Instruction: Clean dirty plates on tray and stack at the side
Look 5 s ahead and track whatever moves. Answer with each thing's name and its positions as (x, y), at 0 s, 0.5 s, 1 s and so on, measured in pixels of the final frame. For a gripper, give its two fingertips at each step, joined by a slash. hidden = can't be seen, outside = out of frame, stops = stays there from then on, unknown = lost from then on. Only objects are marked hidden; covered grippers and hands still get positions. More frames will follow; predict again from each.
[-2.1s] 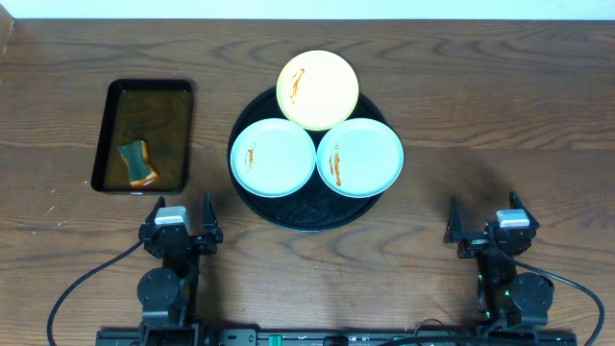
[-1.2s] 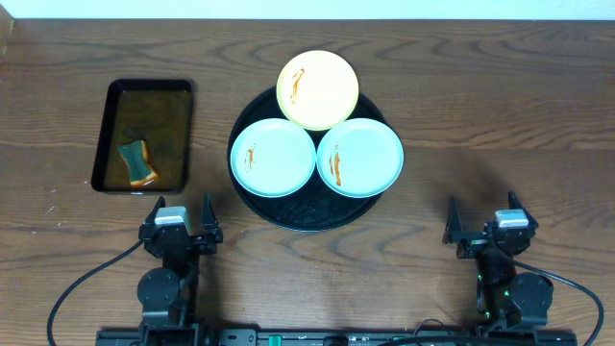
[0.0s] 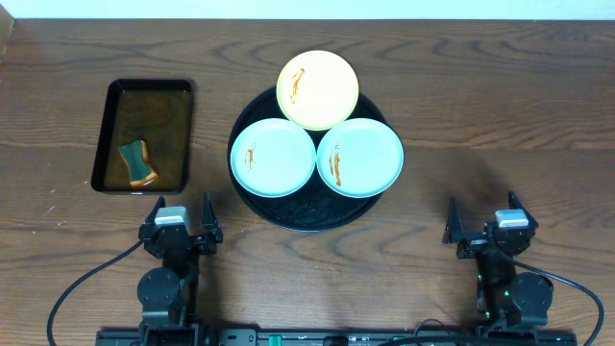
green and orange sponge: (137, 162) (137, 162) hidden hidden hidden hidden (137, 162) (137, 162) (137, 163) (138, 164) (146, 152)
robot's left gripper: (166, 198)/(206, 195) (166, 198)/(206, 195) (210, 190)/(245, 201) (186, 182)/(229, 205) (158, 153)/(205, 152) (140, 139)/(184, 131) (112, 132)/(150, 115) (111, 169)/(142, 150) (120, 172)/(144, 157) (133, 171)/(147, 163) (142, 165)/(144, 164)

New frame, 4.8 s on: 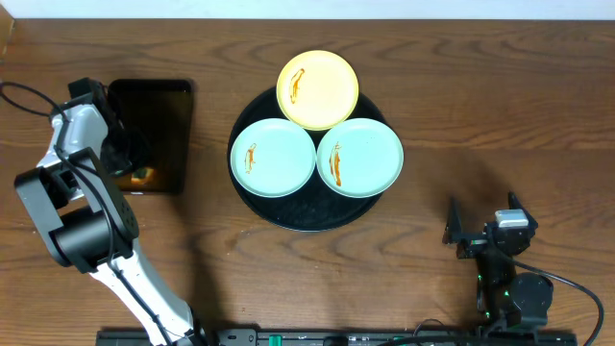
green and orange sponge: (137, 162) (155, 140) (156, 134) stops
robot's left gripper: (138, 167)/(140, 166) (158, 143)/(160, 143) (144, 140)/(174, 127) (135, 121)/(162, 109) (149, 123)/(151, 122) (144, 141)/(171, 130) (162, 135)/(164, 135) (131, 118)/(153, 108) (144, 118)/(152, 114) (140, 136)/(167, 123) (153, 138)/(171, 130)

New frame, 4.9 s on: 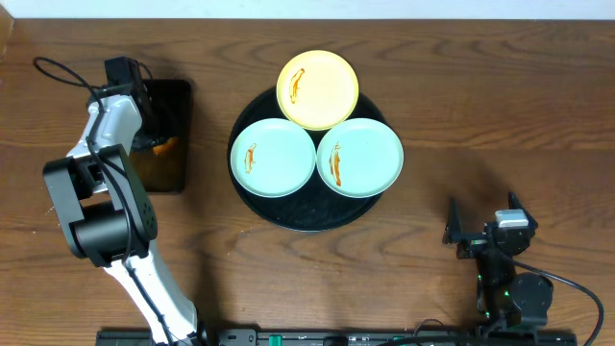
green and orange sponge: (159, 134) (159, 134) (158, 133) (151, 124) (144, 114) (151, 111) (151, 113) (149, 111) (133, 89) (130, 84) (144, 104)
robot's left gripper: (153, 139)/(171, 130) (147, 133)/(166, 124) (156, 134)/(160, 132) (118, 81)/(120, 80) (146, 119)/(148, 118) (154, 114)/(155, 113) (153, 117)/(155, 116) (152, 116)/(153, 115) (150, 115)/(152, 114) (124, 74)/(125, 73) (149, 106)/(150, 105)

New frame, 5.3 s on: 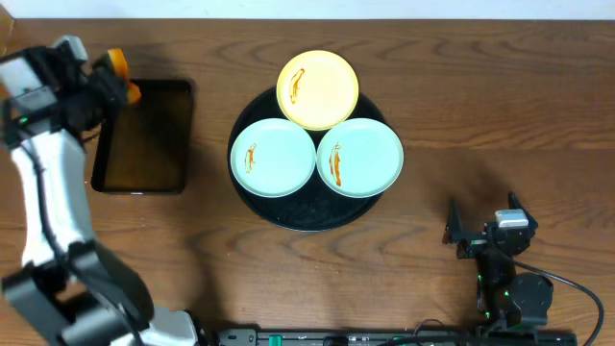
green and orange sponge: (120, 76) (137, 102) (155, 129) (148, 110) (141, 112) (119, 86) (116, 65) (135, 79) (141, 88) (132, 86) (127, 85)
robot's left gripper: (125, 85)/(126, 84) (140, 107)/(142, 105) (157, 136)/(159, 135) (125, 94)/(126, 93) (111, 77)/(112, 76) (153, 131)/(155, 129) (101, 67)/(103, 66) (154, 119)/(155, 117) (145, 88)/(145, 86) (142, 85)/(141, 83) (124, 87)/(123, 85)

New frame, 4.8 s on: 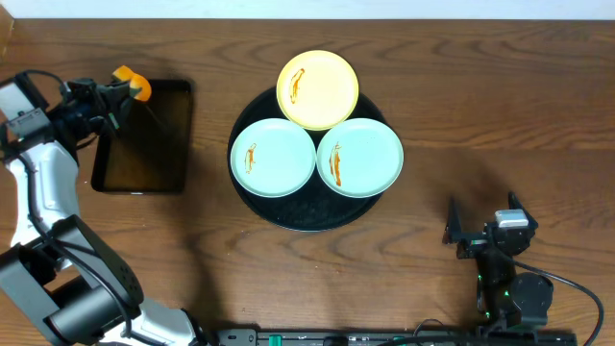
green and orange sponge: (131, 85) (121, 87) (114, 88) stops
robot's left gripper: (137, 84)/(136, 82) (119, 89)/(118, 87) stops

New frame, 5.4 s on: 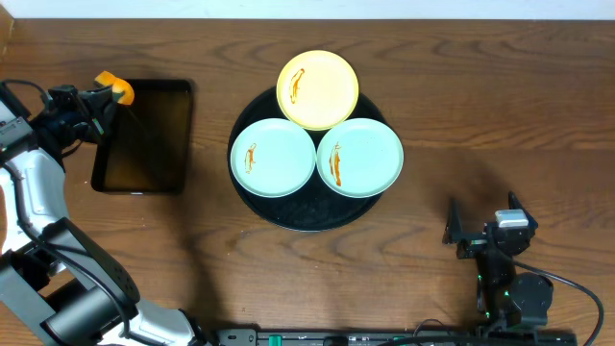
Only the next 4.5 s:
green and orange sponge: (114, 88) (114, 88) (114, 88) (114, 88) (114, 88) (118, 100) (121, 113) (117, 94) (114, 76) (111, 61)
robot's left gripper: (121, 88)/(120, 86) (121, 88)/(120, 86) (121, 88)/(120, 86) (121, 88)/(120, 86) (121, 88)/(119, 86) (121, 88)/(120, 86) (129, 126)/(128, 124) (126, 96)/(125, 94) (138, 112)/(137, 110) (112, 52)/(112, 51)

